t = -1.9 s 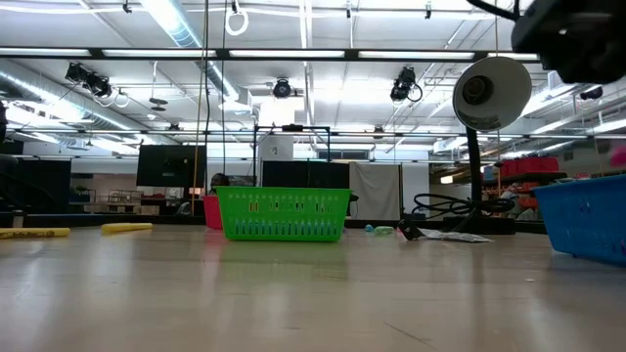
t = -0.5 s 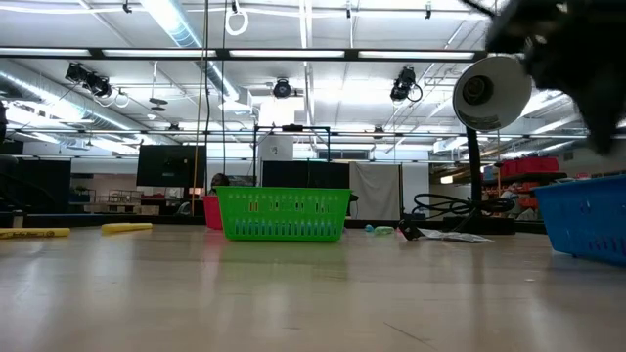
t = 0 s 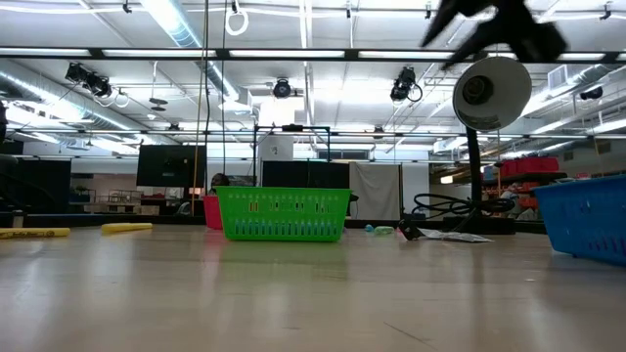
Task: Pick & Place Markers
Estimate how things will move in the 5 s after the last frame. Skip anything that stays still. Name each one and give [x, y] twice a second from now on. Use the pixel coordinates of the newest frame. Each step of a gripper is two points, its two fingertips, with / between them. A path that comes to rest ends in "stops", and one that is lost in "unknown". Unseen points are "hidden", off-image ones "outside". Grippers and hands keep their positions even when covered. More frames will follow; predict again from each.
robot's left gripper: outside outside outside outside outside outside [131, 27]/[144, 13] [89, 78]/[102, 73] [69, 120]/[79, 119] [48, 176]/[58, 177] [40, 219]/[51, 219]
robot's right gripper: [426, 49]/[443, 69] outside outside outside outside outside outside outside outside outside outside

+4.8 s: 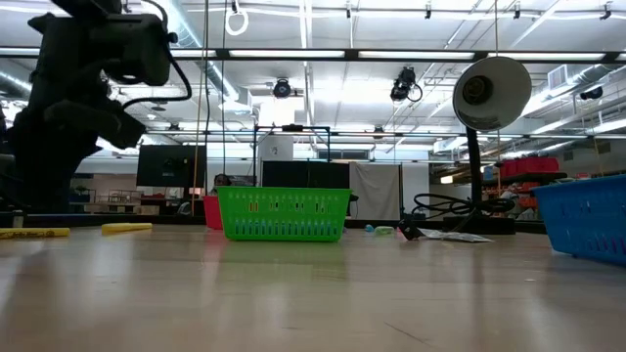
yellow marker: [32, 233] [32, 233] [33, 233] [41, 203] [140, 98] [201, 14] hidden hidden hidden hidden hidden
robot's left gripper: [38, 207]/[50, 207] [37, 238]/[48, 241] [40, 241]/[41, 241] [96, 200]/[97, 200] [195, 84]/[196, 83] outside outside outside outside outside outside

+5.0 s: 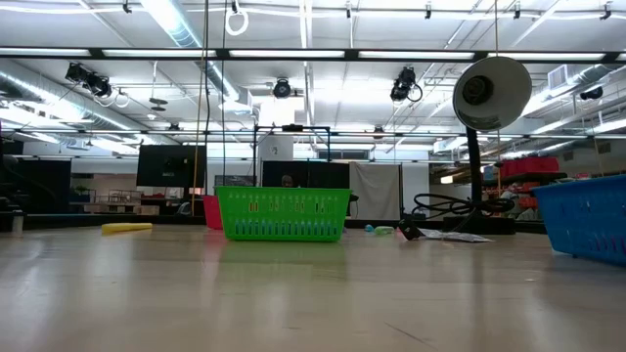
yellow marker: hidden hidden hidden hidden hidden hidden hidden [601, 14] [615, 66] hidden hidden

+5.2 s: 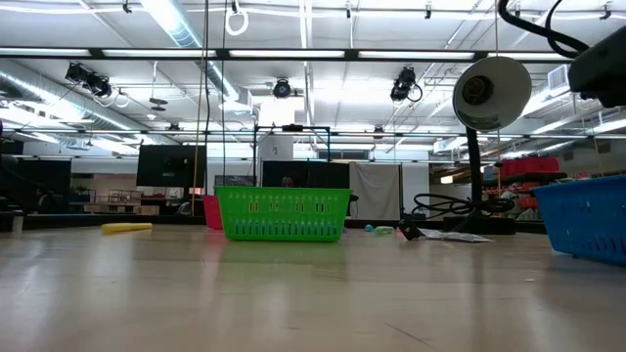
robot's left gripper: outside outside outside outside outside outside [222, 6]/outside [170, 43]/[199, 37] [160, 59]/[190, 57] [151, 66]/[182, 67] [131, 132]/[165, 136]
robot's right gripper: outside outside [575, 90]/[605, 103] [446, 29]/[456, 49] outside outside outside outside outside outside outside

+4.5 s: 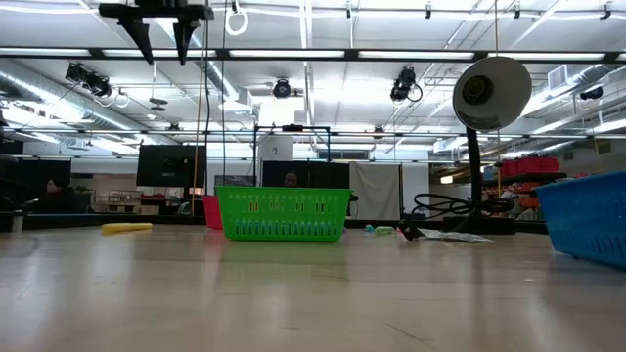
yellow marker: [127, 227] [127, 227] [127, 227] [127, 227] [128, 227] [139, 222] [153, 215] [194, 149] [249, 64] hidden hidden
robot's left gripper: [151, 66]/[182, 67] [131, 132]/[165, 136] [121, 190]/[158, 191] [121, 221]/[159, 222] [129, 230]/[163, 232] [151, 232]/[158, 232] [166, 217]/[169, 216] [210, 158]/[212, 157] [267, 57]/[268, 55] outside outside

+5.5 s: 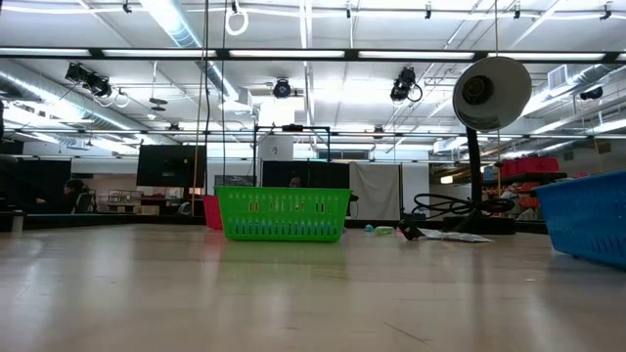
robot's right gripper: outside outside outside outside outside outside outside outside outside/[381, 2] [386, 59]/[402, 87] [379, 132]/[401, 152]

